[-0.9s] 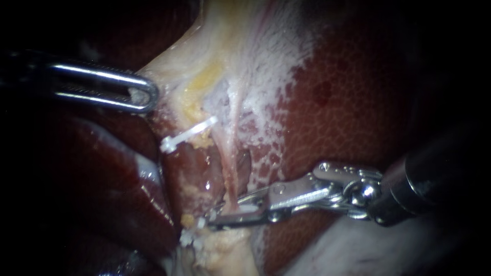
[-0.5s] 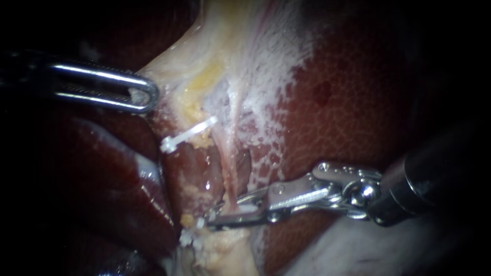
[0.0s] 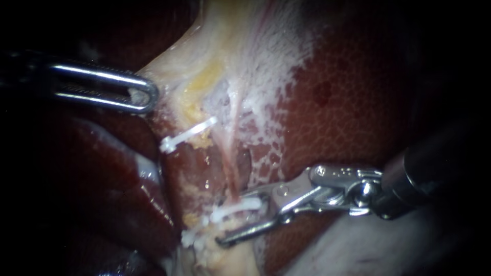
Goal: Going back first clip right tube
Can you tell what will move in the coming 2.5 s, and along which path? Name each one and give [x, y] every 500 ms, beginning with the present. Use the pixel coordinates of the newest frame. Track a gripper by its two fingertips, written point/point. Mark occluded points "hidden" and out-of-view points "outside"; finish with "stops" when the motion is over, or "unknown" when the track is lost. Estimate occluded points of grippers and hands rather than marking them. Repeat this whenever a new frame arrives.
pale gallbladder tissue with tube: [211, 75] [210, 75] [210, 75] [208, 74] [214, 75] [223, 78]
white surgical clip: [188, 135] [187, 135] [186, 136] [184, 133] [190, 134] [215, 143]
left gripper: [157, 97]/[155, 103] [156, 97]/[154, 103] [155, 97]/[153, 103] [154, 93]/[152, 99] [161, 96]/[159, 102] [190, 113]/[187, 119]
right gripper: [221, 205]/[219, 241] [242, 189]/[243, 231] [263, 172]/[267, 220] [290, 146]/[296, 198] [297, 141]/[304, 194] [302, 139]/[309, 193]

